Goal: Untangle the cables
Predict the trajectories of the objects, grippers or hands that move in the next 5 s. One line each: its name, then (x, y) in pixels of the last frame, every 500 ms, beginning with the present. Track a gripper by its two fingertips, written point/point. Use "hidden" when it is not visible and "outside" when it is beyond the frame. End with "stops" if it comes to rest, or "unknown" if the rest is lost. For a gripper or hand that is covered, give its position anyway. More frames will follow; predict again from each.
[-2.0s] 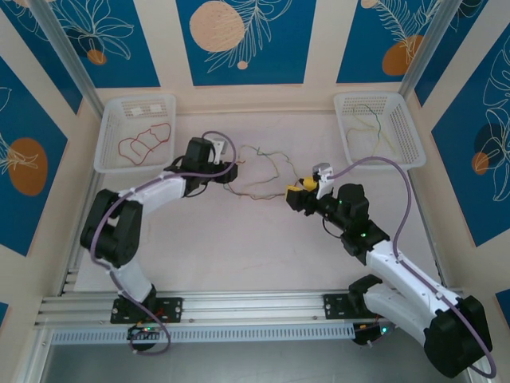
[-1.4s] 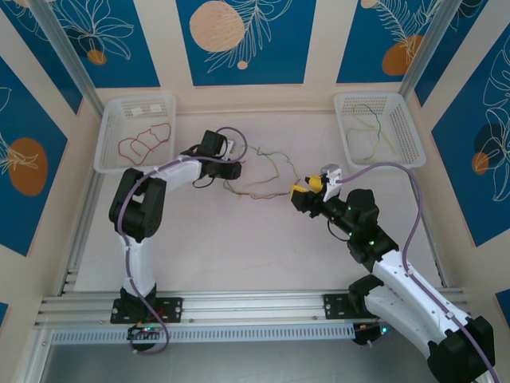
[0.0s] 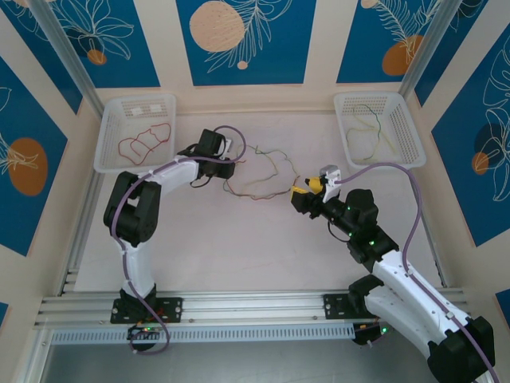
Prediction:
red cable: (248, 187) (248, 187) (247, 187) (247, 183) (246, 172) (247, 170) (249, 172) (249, 171) (243, 170) (237, 170) (253, 188)
yellow-green cable: (263, 174) (262, 174) (262, 175) (260, 176) (258, 179) (252, 187) (244, 199) (248, 202) (242, 200) (230, 196) (248, 211)
robot's left gripper: (223, 168)/(230, 169) (223, 171)/(229, 173) (225, 173)/(229, 174) (226, 173)/(226, 173) (234, 163)/(234, 163) (231, 155)/(231, 155) (239, 152)/(239, 152) (238, 153)/(238, 153) (225, 150)/(225, 150) (225, 150)/(225, 150) (243, 164)/(243, 164)
robot's right gripper: (292, 187)/(306, 180) (294, 187)/(308, 179) (294, 187)/(308, 180) (294, 188)/(308, 180) (284, 186)/(299, 173) (259, 184)/(270, 167) (240, 190)/(248, 171) (234, 179)/(235, 176) (244, 170)/(245, 167) (248, 182)/(256, 166) (270, 148)/(279, 151)

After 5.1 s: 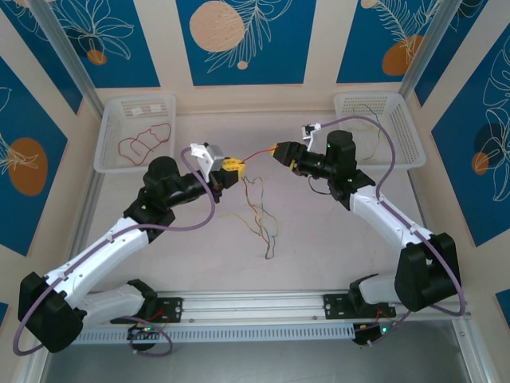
red cable: (257, 192) (256, 188) (259, 185) (256, 182) (236, 169) (211, 158) (190, 159) (170, 157) (159, 155) (136, 162) (122, 128)
yellow-green cable: (254, 215) (249, 211) (256, 192) (278, 177) (304, 162) (328, 150) (353, 151) (375, 150) (397, 146) (431, 157) (408, 152)
robot's left gripper: (243, 165)/(243, 165) (244, 165)/(244, 165) (246, 171)/(246, 171) (242, 175)/(242, 175) (217, 166)/(217, 166) (190, 158)/(190, 158) (155, 159)/(155, 159) (129, 161)/(129, 161) (105, 154)/(105, 154) (114, 151)/(114, 151) (100, 109)/(100, 109)
robot's right gripper: (270, 150)/(277, 156) (245, 169)/(251, 182) (231, 175)/(232, 177) (272, 162)/(272, 162) (318, 146)/(318, 146) (343, 158)/(343, 158) (380, 161)/(380, 161) (401, 161)/(401, 161) (429, 165)/(429, 165) (422, 159)/(422, 159) (395, 159)/(395, 159)

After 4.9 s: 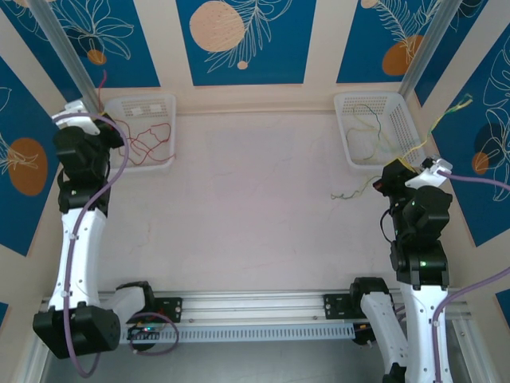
red cable: (124, 132) (114, 100) (122, 111) (135, 130) (147, 139) (149, 142) stops
yellow-green cable: (410, 152) (400, 154) (399, 153) (399, 152) (398, 151) (385, 146) (358, 136) (347, 126) (401, 87) (421, 102) (406, 117)
robot's left gripper: (104, 116)/(104, 116) (94, 89)/(94, 89) (96, 75)/(96, 75) (135, 114)/(135, 114) (154, 136)/(154, 136) (153, 143)/(157, 143) (131, 117)/(155, 115) (142, 113)/(173, 112) (192, 169)/(219, 173) (192, 176)/(220, 180) (192, 180)/(220, 184)
robot's right gripper: (397, 158)/(397, 158) (396, 160)/(396, 160) (396, 161)/(396, 161) (396, 161)/(396, 161) (396, 162)/(396, 162) (383, 158)/(383, 158) (363, 153)/(363, 153) (355, 136)/(355, 136) (399, 92)/(400, 92) (423, 99)/(423, 99) (407, 107)/(407, 107)

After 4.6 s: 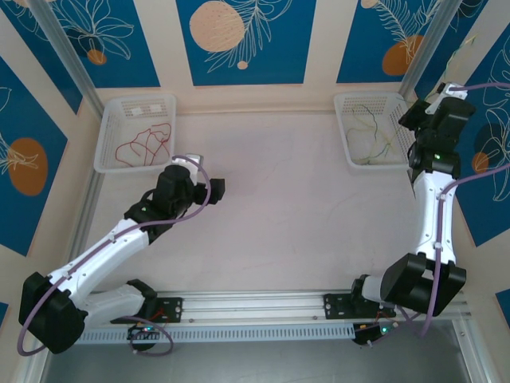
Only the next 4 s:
yellow-green cable: (418, 109) (403, 119) (389, 129) (385, 134) (381, 135) (379, 130) stops
robot's left gripper: (192, 176)/(219, 180) (192, 180)/(220, 184) (189, 180)/(217, 184) (188, 181)/(217, 185) (188, 182)/(217, 186) (188, 181)/(217, 185) (177, 168)/(208, 173) (145, 187)/(175, 188) (139, 191)/(167, 188)
robot's right gripper: (421, 103)/(421, 103) (400, 112)/(400, 112) (395, 128)/(395, 128) (380, 139)/(380, 139) (372, 143)/(375, 144) (367, 111)/(384, 114) (356, 127)/(378, 129) (329, 192)/(356, 192) (325, 185)/(350, 185)

